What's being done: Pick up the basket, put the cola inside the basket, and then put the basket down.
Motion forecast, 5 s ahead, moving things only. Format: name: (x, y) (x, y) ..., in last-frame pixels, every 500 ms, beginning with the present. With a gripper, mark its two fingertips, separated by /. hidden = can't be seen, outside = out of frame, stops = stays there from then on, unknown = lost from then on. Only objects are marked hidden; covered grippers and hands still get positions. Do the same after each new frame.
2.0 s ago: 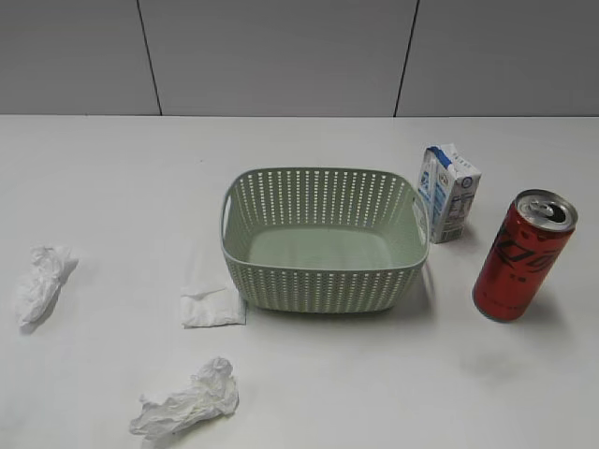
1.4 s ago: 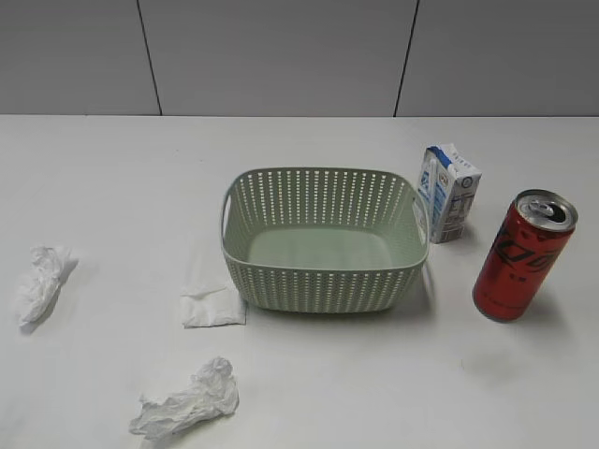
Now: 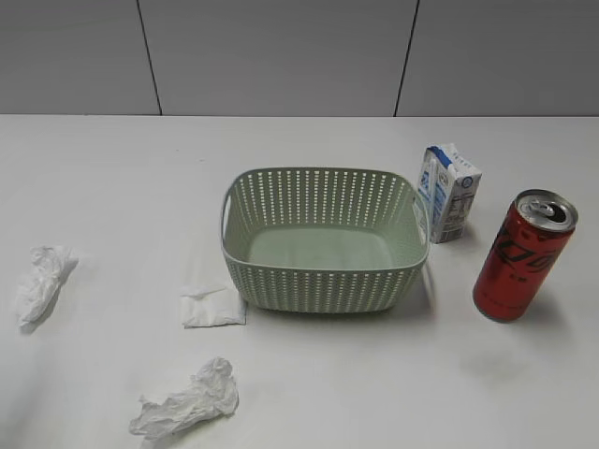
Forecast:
green perforated plastic basket: (325, 240) (325, 240) (325, 240) (325, 240) (324, 242) (321, 246) (318, 241) (316, 232) (313, 224) stops
robot's left gripper: outside outside/(37, 118) (153, 136)/(201, 140) (205, 218)/(249, 222) (213, 236)/(247, 238) (229, 239)/(235, 239) (241, 230)/(241, 230) (229, 219)/(229, 219) (225, 217)/(225, 217) stops
robot's right gripper: outside outside outside outside outside outside outside outside (583, 154)/outside (509, 194)/(578, 198) (498, 231)/(558, 233)

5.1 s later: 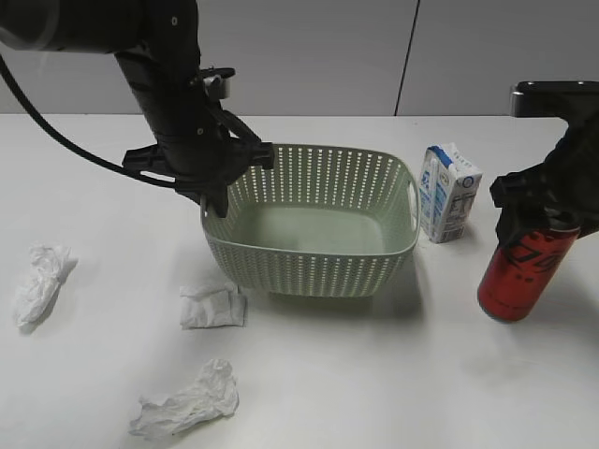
green perforated plastic basket: (311, 221) (310, 223) (336, 238) (341, 245) (345, 252) (346, 254) (333, 235) (322, 220) (314, 224) (307, 228) (305, 228)
red cola can: (529, 256) (552, 230) (521, 108) (473, 150) (425, 192) (384, 222) (369, 200) (355, 183) (346, 188) (336, 193) (335, 193)
robot's left gripper: (223, 215)/(223, 215) (222, 216)/(222, 216) (241, 232)/(241, 232) (257, 242)/(257, 242) (255, 239)/(255, 239) (252, 239)/(252, 239) (244, 239)/(244, 239) (229, 220)/(229, 220) (223, 229)/(224, 229) (196, 225)/(249, 221) (62, 130)/(120, 121)
robot's right gripper: (501, 232)/(555, 234) (525, 209)/(576, 207) (491, 63)/(543, 55) (371, 143)/(415, 129) (353, 194)/(394, 180) (339, 159)/(395, 144) (437, 46)/(495, 45) outside outside outside outside

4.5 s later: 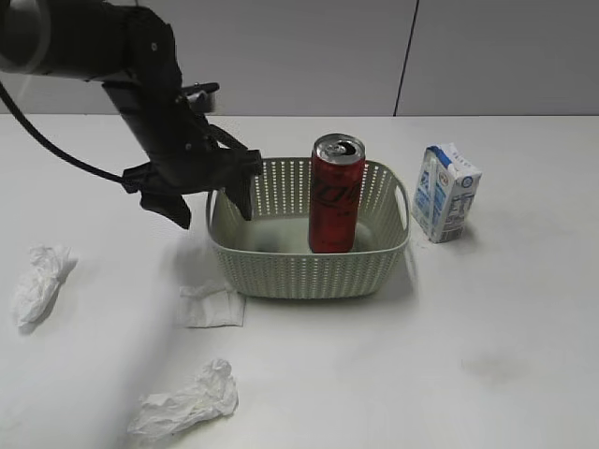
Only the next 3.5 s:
robot's left gripper: (194, 224)/(247, 219) (55, 127)/(113, 118) outside outside outside outside outside outside

